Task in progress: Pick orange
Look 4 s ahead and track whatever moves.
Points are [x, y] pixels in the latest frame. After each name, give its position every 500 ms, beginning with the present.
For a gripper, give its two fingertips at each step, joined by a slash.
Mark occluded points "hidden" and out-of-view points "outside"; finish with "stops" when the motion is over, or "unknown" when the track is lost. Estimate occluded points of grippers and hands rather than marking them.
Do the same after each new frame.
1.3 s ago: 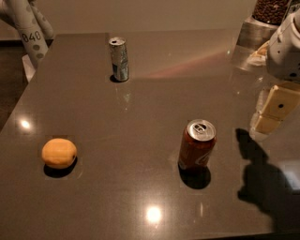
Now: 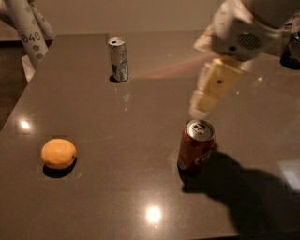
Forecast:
orange: [59, 153] [59, 153] [59, 153] [59, 153] [59, 153] [59, 153] [60, 149] [61, 143] [67, 126]
robot gripper: [196, 115]/[196, 46] [158, 124]/[160, 52] [121, 134]/[123, 57] [91, 145]/[95, 68] [78, 160]/[83, 91] [64, 175]/[71, 113] [60, 173]/[66, 124] [61, 162]/[65, 130] [67, 143]/[71, 117]

